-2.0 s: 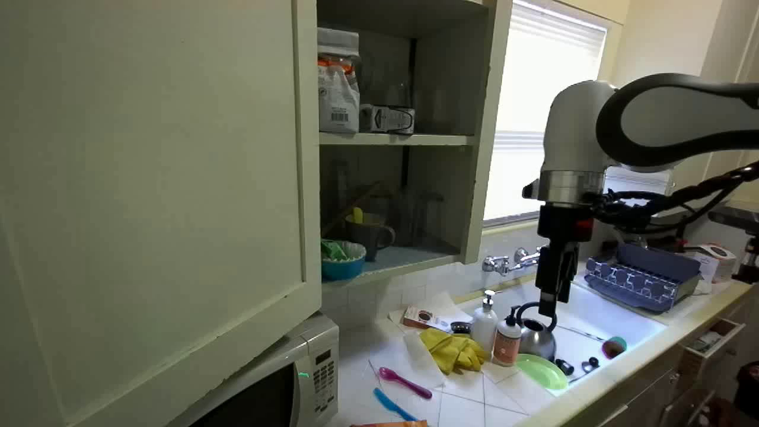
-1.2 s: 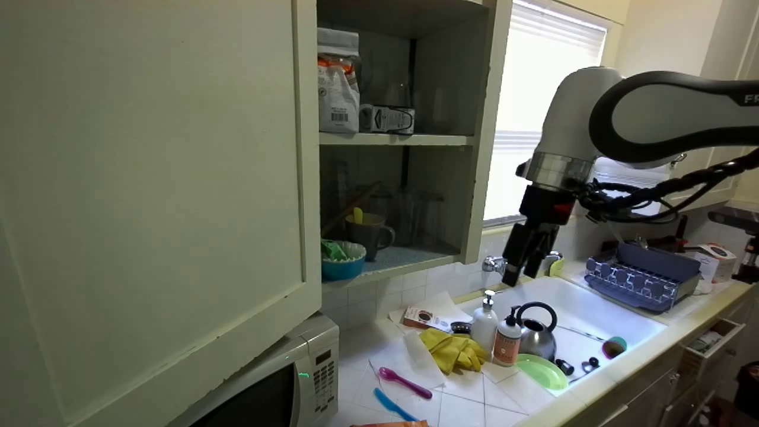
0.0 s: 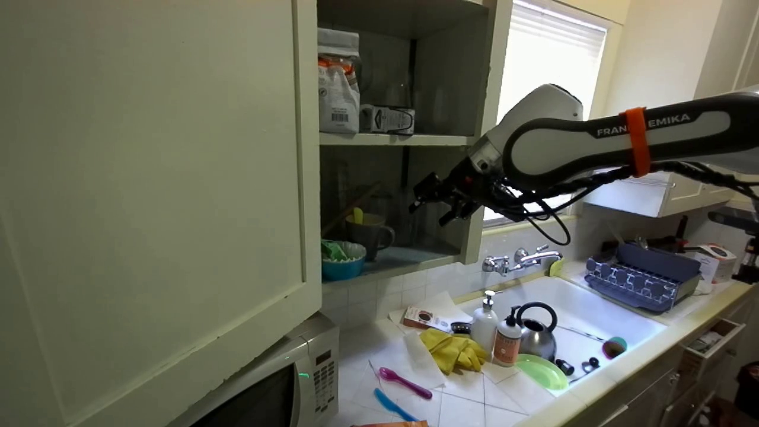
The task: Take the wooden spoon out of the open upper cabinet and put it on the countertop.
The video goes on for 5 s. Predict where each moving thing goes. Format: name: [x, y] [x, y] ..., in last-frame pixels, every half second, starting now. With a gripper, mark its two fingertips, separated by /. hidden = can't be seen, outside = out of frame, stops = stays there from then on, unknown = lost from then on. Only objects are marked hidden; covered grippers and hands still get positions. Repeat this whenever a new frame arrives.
gripper: [440, 224]/[412, 213] [428, 205]/[402, 191] [410, 195]/[385, 186] [409, 192]/[386, 183] [401, 190]/[378, 183] [394, 193]/[376, 188] [389, 193]/[372, 189] [377, 188]/[365, 186] [370, 183]/[367, 182] [367, 183]/[367, 183] [375, 169]/[375, 169]

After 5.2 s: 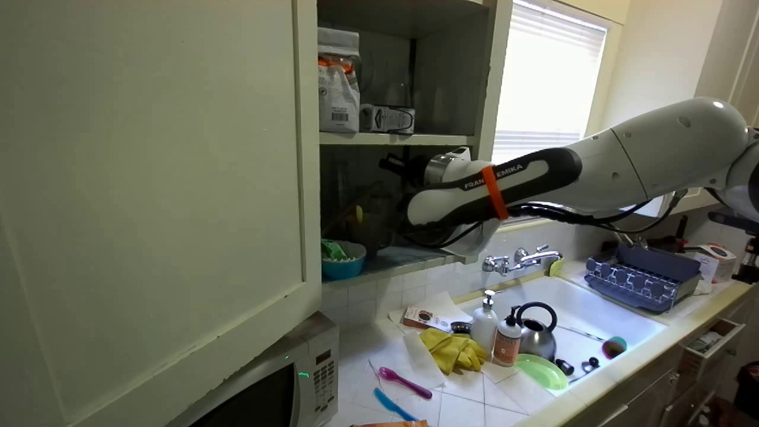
wooden spoon: [343, 215] [343, 215] [343, 215] [343, 215] [343, 215] [343, 215] [340, 212] [337, 209] [334, 205] [335, 198] [337, 191]
gripper: [381, 163]/[381, 163] [381, 169]/[377, 166] [381, 183]/[363, 171] [385, 196]/[362, 181] [383, 195]/[360, 179] [377, 194]/[356, 177] [367, 189]/[357, 181] [363, 186]/[357, 182] [364, 176]/[359, 171] [372, 173]/[369, 167] [381, 173]/[379, 167]

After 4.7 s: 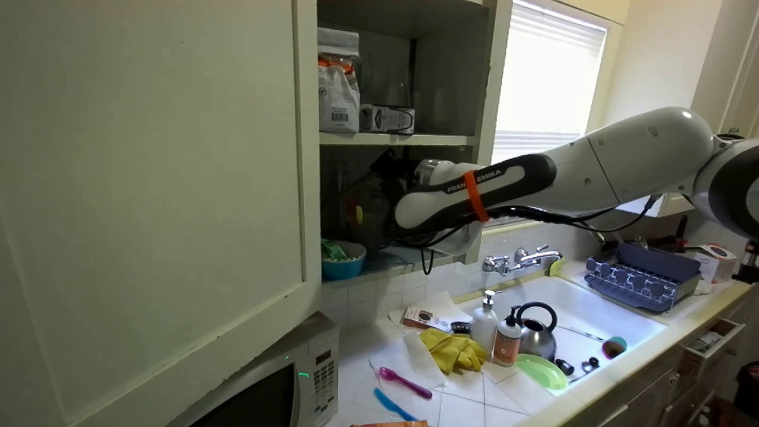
wooden spoon: [336, 196] [338, 188] [343, 186] [350, 185] [357, 183] [360, 184] [365, 187] [373, 180] [382, 171] [391, 162] [391, 188]
gripper: [375, 172]/[372, 167] [383, 176]/[381, 169] [387, 178]/[386, 171] [388, 179]/[387, 172] [398, 179]/[398, 172] [409, 182]/[409, 174] [415, 186]/[416, 179] [416, 186]/[416, 178] [422, 174]/[423, 166] [448, 166]/[449, 159] [447, 195]/[448, 187]

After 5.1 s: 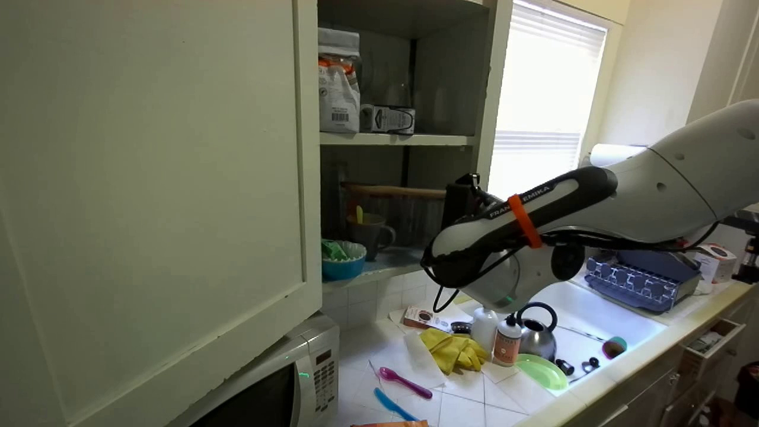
wooden spoon: [391, 192] [389, 193] [410, 230] [417, 268] [418, 301] [423, 331] [425, 330] [426, 330] [424, 333] [413, 348] [423, 362]
gripper: [447, 196]/[448, 189] [447, 199]/[448, 191] [476, 231]/[477, 223] [480, 264]/[480, 255] [479, 292]/[478, 284] [485, 318]/[483, 310] [493, 324]/[490, 316] [492, 319]/[489, 312] [476, 317]/[474, 310] [461, 338]/[458, 331] [477, 352]/[473, 345]

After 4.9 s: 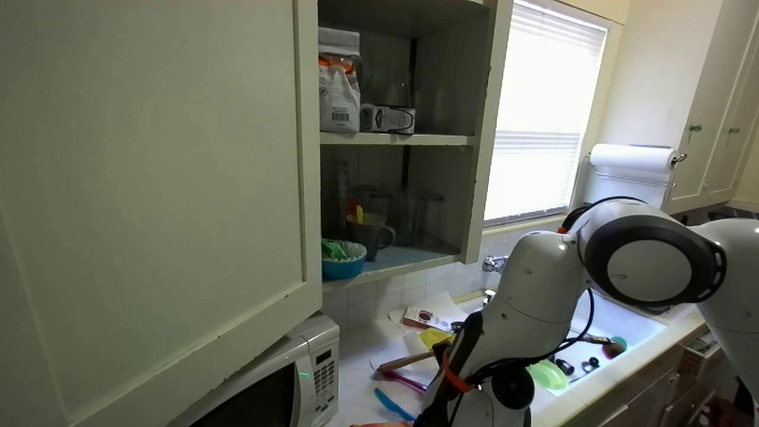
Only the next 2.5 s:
wooden spoon: [415, 358] [442, 371] [448, 375] [446, 382] stops
pink plastic spoon: [406, 381] [434, 381] [440, 381] [442, 383] hidden hidden
gripper: [468, 345]/[465, 338] [506, 359]/[503, 352] [515, 368]/[512, 360] [516, 381]/[513, 372] [518, 398]/[508, 370] [511, 375]/[498, 341]

